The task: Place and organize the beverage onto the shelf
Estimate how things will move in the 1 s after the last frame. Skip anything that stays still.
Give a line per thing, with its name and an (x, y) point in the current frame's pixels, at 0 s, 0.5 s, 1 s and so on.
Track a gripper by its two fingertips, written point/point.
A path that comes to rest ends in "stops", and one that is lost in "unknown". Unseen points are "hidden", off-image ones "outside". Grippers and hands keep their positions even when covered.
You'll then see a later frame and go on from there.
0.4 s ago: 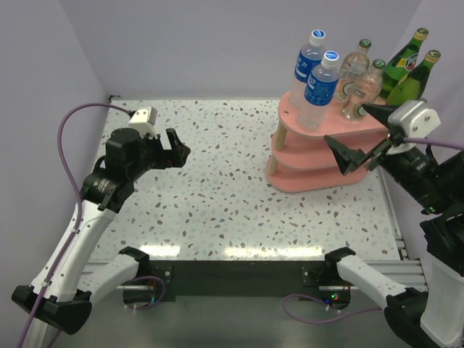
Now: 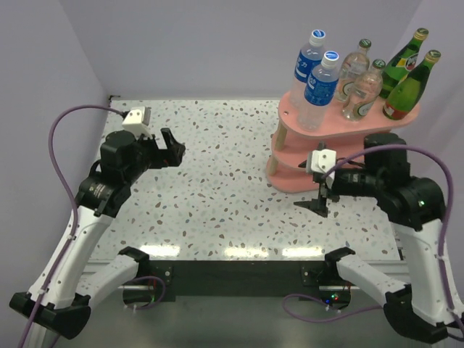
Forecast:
robot's left gripper: (157, 147)/(183, 146) (148, 151)/(175, 150) (143, 157)/(171, 154)
robot's right gripper: (294, 200)/(298, 165) (258, 204)/(259, 173) (238, 176)/(253, 151)

